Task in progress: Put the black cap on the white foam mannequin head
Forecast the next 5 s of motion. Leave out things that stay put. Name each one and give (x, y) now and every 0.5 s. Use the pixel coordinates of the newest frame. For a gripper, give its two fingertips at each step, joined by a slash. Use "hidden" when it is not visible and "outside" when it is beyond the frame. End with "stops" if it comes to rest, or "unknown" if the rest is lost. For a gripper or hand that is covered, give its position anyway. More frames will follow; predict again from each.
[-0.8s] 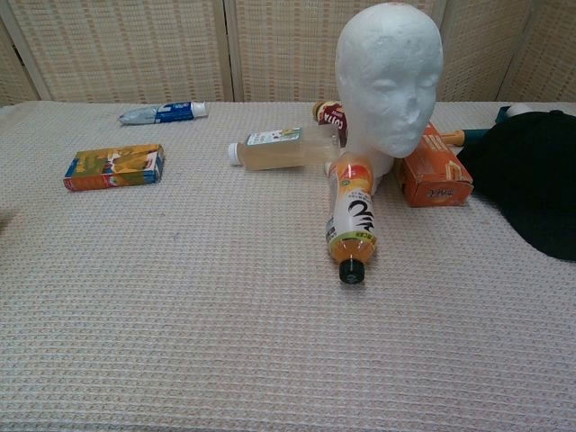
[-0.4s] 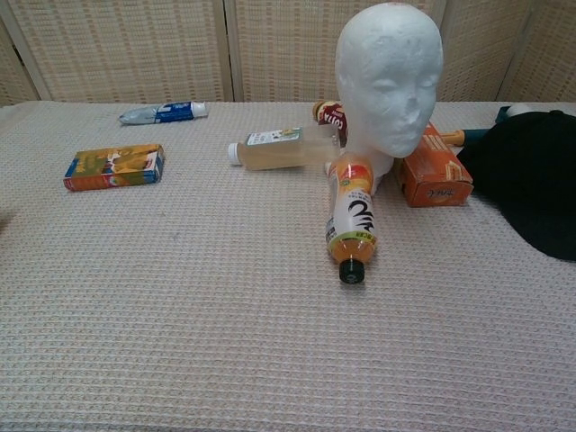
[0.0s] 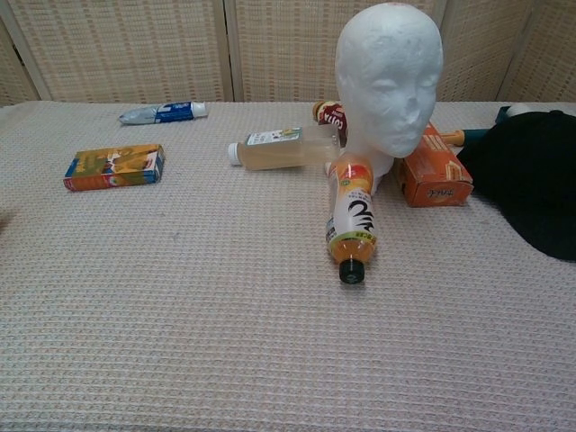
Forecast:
black baseball cap: (549, 178) (549, 178) (549, 178) (549, 178) (548, 175) (544, 166) (539, 149) (536, 132) (544, 118) (545, 74) hidden

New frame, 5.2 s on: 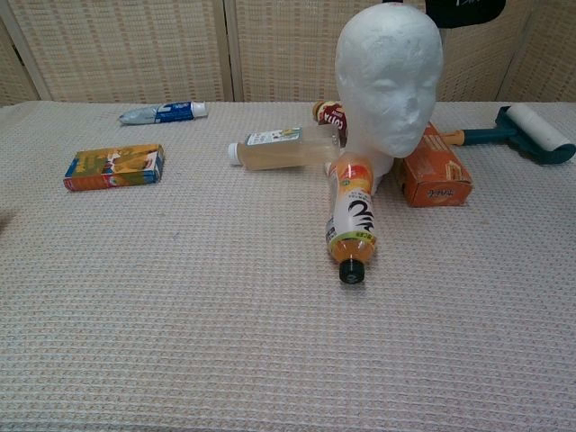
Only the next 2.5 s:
black baseball cap: hidden hidden (400, 13) (406, 36) (408, 49) (409, 54)
robot gripper: outside outside (463, 12)/(475, 31) (455, 29)/(477, 67) outside outside

